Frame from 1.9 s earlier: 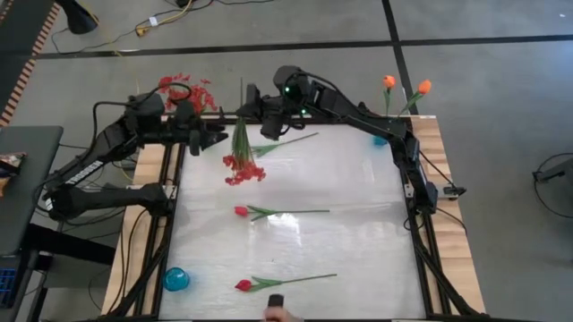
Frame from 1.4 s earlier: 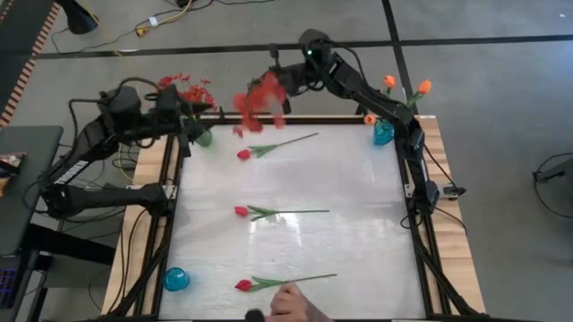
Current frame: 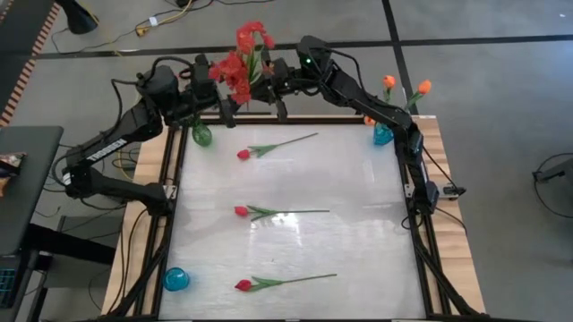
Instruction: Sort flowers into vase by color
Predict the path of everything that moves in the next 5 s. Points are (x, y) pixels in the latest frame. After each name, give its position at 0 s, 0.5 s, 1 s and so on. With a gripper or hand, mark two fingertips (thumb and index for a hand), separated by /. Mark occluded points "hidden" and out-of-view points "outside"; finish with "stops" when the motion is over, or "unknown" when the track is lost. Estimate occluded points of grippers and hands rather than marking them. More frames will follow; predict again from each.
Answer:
red flower bouquet: (244, 68) (241, 66) (237, 64) (232, 66) (219, 85) (206, 104) (203, 116) (203, 114) (201, 109) stops
human hand: outside outside outside outside outside (321, 316)/(311, 273) (314, 316)/(304, 279) (305, 319)/(297, 287) stops
robot's left gripper: (244, 68)/(254, 87) (247, 75)/(252, 86) (250, 80)/(250, 81) (243, 77)/(243, 78) (213, 85)/(213, 85) (206, 110)/(206, 110) (207, 123)/(207, 123) (207, 119)/(207, 119) (204, 116)/(204, 116) stops
robot's right gripper: (241, 94)/(240, 92) (241, 96)/(241, 94) (241, 97)/(241, 94) (249, 96)/(245, 82) (271, 80)/(266, 65) (280, 75)/(276, 60) (282, 77)/(278, 63) (273, 87)/(268, 70) stops

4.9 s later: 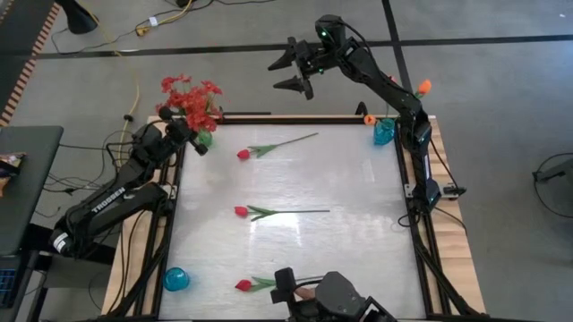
human hand: (303, 320)/(295, 289) (303, 320)/(295, 289) (303, 320)/(295, 289) (303, 320)/(296, 289) (303, 320)/(296, 289) (303, 320)/(297, 288) (304, 320)/(297, 287) (306, 319)/(300, 288) (316, 318)/(311, 295) (317, 314)/(320, 294) (310, 316)/(312, 299)
robot's left gripper: (204, 115)/(204, 115) (203, 118)/(203, 118) (204, 125)/(204, 125) (202, 126)/(204, 127) (200, 124)/(206, 129) (196, 122)/(203, 127) (190, 125)/(198, 130) (189, 132)/(196, 136) (203, 148)/(208, 152) (214, 166)/(217, 171) (229, 173)/(233, 179)
robot's right gripper: (273, 87)/(268, 70) (273, 87)/(268, 70) (273, 87)/(268, 70) (273, 87)/(268, 70) (272, 85)/(267, 68) (272, 85)/(267, 67) (272, 84)/(267, 66) (274, 85)/(269, 68) (287, 103)/(286, 90) (285, 129)/(284, 117) (280, 146)/(278, 134)

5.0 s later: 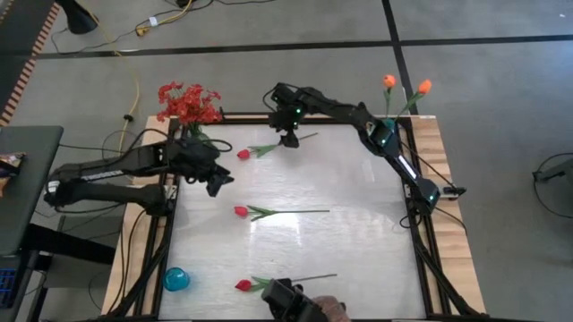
human hand: (310, 316)/(312, 299) (311, 318)/(314, 303) (312, 319)/(313, 304) (309, 320)/(309, 307) (308, 320)/(309, 312) (316, 320)/(317, 310) (323, 320)/(325, 309) (329, 320)/(329, 310) (332, 320)/(323, 305) (330, 320)/(324, 307) (328, 320)/(325, 310)
robot's left gripper: (229, 173)/(233, 179) (233, 172)/(237, 178) (233, 172)/(237, 178) (233, 172)/(236, 178) (233, 170)/(236, 177) (232, 167)/(236, 173) (233, 167)/(237, 174) (233, 167)/(236, 174) (232, 162)/(236, 170) stops
robot's right gripper: (280, 146)/(278, 134) (280, 148)/(279, 136) (289, 153)/(288, 142) (288, 153)/(288, 145) (288, 153)/(288, 151) (289, 145)/(289, 143) (298, 148)/(298, 144) (301, 148)/(302, 142) (299, 147)/(299, 141) (303, 153)/(302, 146) (302, 150)/(302, 148)

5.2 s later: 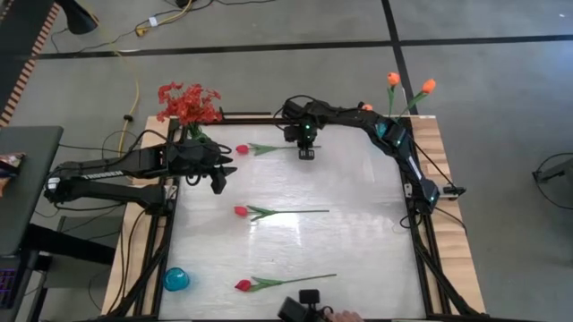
red tulip: (268, 148) (269, 145) (261, 107) (235, 98) (229, 102) (227, 106) (226, 105) (226, 102) (226, 104) (227, 107) (225, 114)
robot's left gripper: (233, 161)/(237, 168) (245, 156)/(246, 164) (222, 145)/(220, 156) (239, 133)/(241, 143) (252, 123)/(254, 134) (247, 119)/(248, 129) (245, 114)/(246, 123) (247, 115)/(248, 124) (247, 113)/(248, 122) (249, 118)/(250, 120) (250, 123)/(250, 123)
robot's right gripper: (302, 149)/(302, 149) (307, 148)/(307, 148) (302, 128)/(302, 128) (277, 129)/(277, 128) (268, 140)/(268, 140) (266, 139)/(266, 139) (266, 138)/(266, 138) stops

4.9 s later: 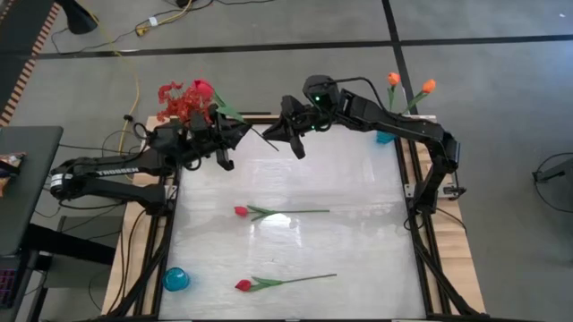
red tulip: (227, 109) (217, 132) (200, 176) (183, 219) (177, 235) (172, 252) (169, 261) (173, 268) (177, 274) (182, 264) (184, 256)
robot's left gripper: (251, 121)/(251, 122) (238, 143)/(238, 143) (211, 196)/(211, 196) (184, 244)/(184, 244) (176, 263)/(176, 263) (173, 270)/(173, 270) (170, 272)/(170, 272) (173, 278)/(173, 278) (176, 282)/(176, 282) (178, 279)/(178, 279) (180, 268)/(176, 272)
robot's right gripper: (263, 139)/(263, 136) (265, 141)/(263, 129) (264, 147)/(261, 132) (260, 165)/(257, 150) (257, 169)/(256, 154) (256, 167)/(256, 153) (256, 166)/(256, 153) (256, 162)/(257, 149) stops

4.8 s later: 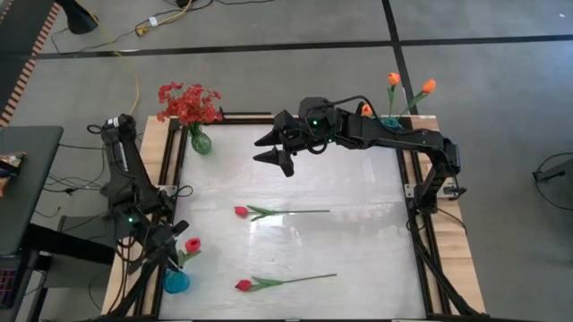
red tulip: (186, 257) (181, 256) (176, 255) (173, 256) (171, 258) stops
robot's left gripper: (181, 271)/(179, 272) (181, 265)/(175, 270) (177, 267)/(167, 276) (166, 265)/(157, 275) (181, 218)/(178, 230) (194, 175)/(196, 187) (205, 172)/(209, 183) (206, 174)/(208, 187) (223, 160)/(225, 172) stops
robot's right gripper: (254, 159)/(255, 145) (254, 158)/(255, 145) (255, 152)/(257, 139) (260, 154)/(262, 141) (274, 171)/(275, 157) (287, 206)/(285, 195) (286, 211)/(284, 203) (281, 211)/(281, 203) (292, 212)/(293, 204) (284, 216)/(284, 207) (287, 217)/(287, 209)

